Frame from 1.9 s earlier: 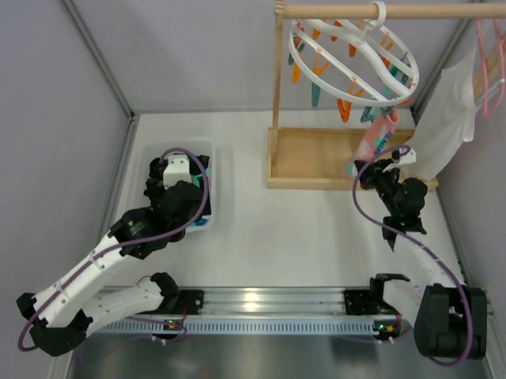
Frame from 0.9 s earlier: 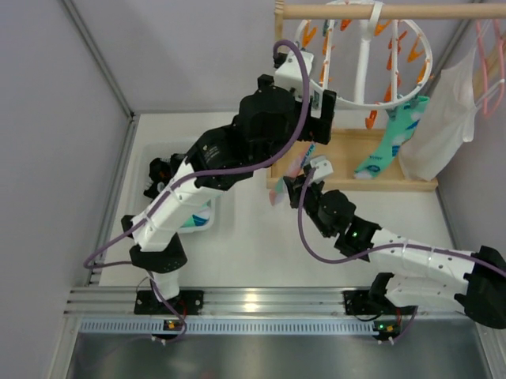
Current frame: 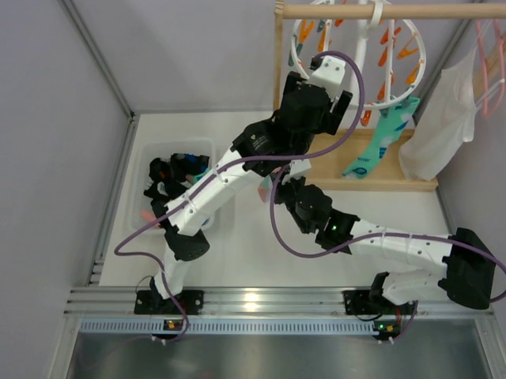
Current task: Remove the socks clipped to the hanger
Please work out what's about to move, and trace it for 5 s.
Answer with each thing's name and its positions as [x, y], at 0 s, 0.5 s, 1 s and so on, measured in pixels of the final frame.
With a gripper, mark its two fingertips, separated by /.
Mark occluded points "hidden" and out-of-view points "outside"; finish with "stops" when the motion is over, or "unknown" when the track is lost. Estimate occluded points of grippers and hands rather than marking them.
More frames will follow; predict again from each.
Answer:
pink patterned sock: [285, 162] [283, 162] [284, 169] [299, 201] [286, 202] [224, 148] [172, 181] [174, 187] stops
robot's left gripper: [300, 96]/[332, 108] [304, 99]/[325, 108] [313, 98]/[319, 101] [304, 106]/[322, 113] [205, 126]/[243, 127] [136, 162]/[174, 155] [90, 189]/[123, 168] [98, 191]/[131, 170] [102, 190]/[135, 171] [155, 178]/[189, 174] [162, 189]/[195, 188]
robot's right gripper: [271, 172]/[271, 172] [268, 172]/[268, 171] [266, 181]/[267, 181] [292, 205]/[293, 204] [289, 200]/[289, 200] [216, 145]/[216, 144] [163, 203]/[164, 202] [164, 205]/[173, 189] [213, 194]/[229, 172] [332, 181]/[361, 180] [369, 166]/[396, 175]

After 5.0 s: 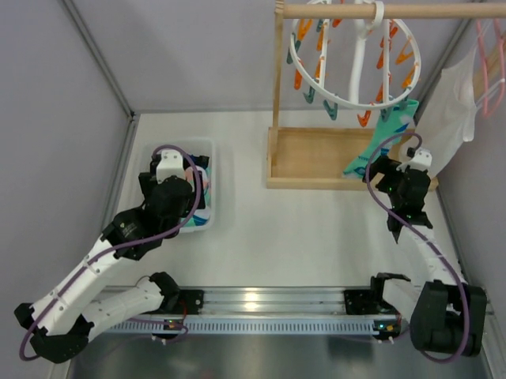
green patterned sock: [383, 139] [383, 139] [380, 138] [383, 138] [366, 143] [343, 156] [306, 150] [289, 152] [284, 152] [281, 151] [278, 153]
white round clip hanger: [355, 54] [355, 54] [355, 54] [362, 54] [366, 55] [362, 55] [367, 56] [369, 57] [365, 56] stops
robot's left gripper: [163, 189]/[196, 188] [172, 192]/[205, 193] [176, 192]/[208, 194] [177, 192]/[209, 195] [184, 186]/[215, 186] [194, 150]/[226, 148] [258, 117]/[297, 125] [281, 108]/[319, 119] [287, 103]/[321, 114] [294, 101]/[317, 110] [300, 96]/[309, 99]
robot's right gripper: [368, 165]/[394, 174] [359, 159]/[383, 163] [353, 152]/[371, 155] [357, 150]/[358, 150] [334, 161]/[335, 161] [308, 175]/[309, 175] [276, 172]/[277, 171] [265, 171]/[266, 171] [259, 171]/[260, 171] [256, 173]/[257, 173] [253, 176]/[254, 176]

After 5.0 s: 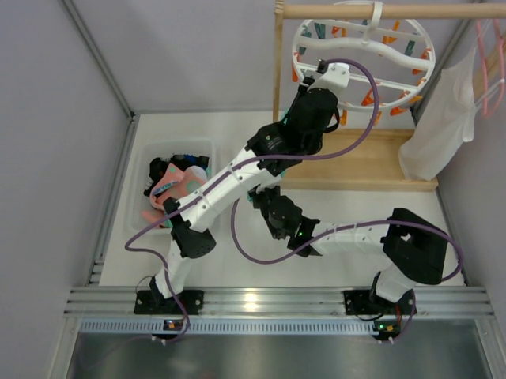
green patterned sock: [277, 153] [276, 181] [291, 203] [284, 207] [224, 190] [167, 179] [167, 181] [168, 177] [171, 174] stops
robot's left gripper: [301, 96]/[309, 99] [305, 100]/[313, 103] [277, 112]/[311, 120] [205, 153]/[239, 154] [138, 173]/[173, 163] [109, 184]/[142, 167] [116, 186]/[149, 170] [117, 187]/[150, 171] [156, 177]/[188, 170] [181, 163]/[213, 162] [180, 179]/[211, 182]
robot's right gripper: [252, 176]/[253, 176] [262, 192]/[263, 192] [287, 205]/[287, 205] [288, 207]/[289, 207] [221, 193]/[221, 192] [167, 186]/[167, 186] [174, 195]/[175, 194] [166, 190]/[179, 175] [215, 190]/[236, 172] [271, 178]/[298, 165] [328, 193]/[360, 189]

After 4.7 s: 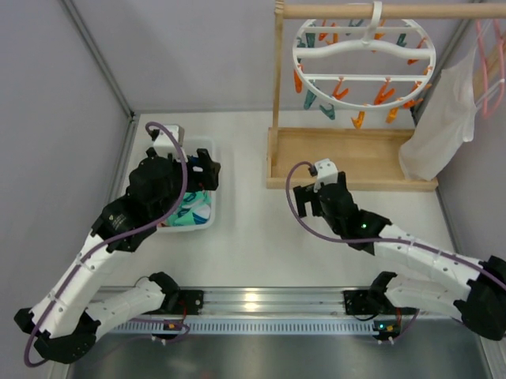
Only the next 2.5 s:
robot's left gripper: [186, 164]/[218, 165] [168, 187]/[200, 187] [151, 190]/[183, 185] [152, 193]/[183, 188] stops
robot's right gripper: [298, 197]/[327, 187] [344, 195]/[377, 194] [370, 191]/[406, 193] [378, 193]/[416, 195] stops

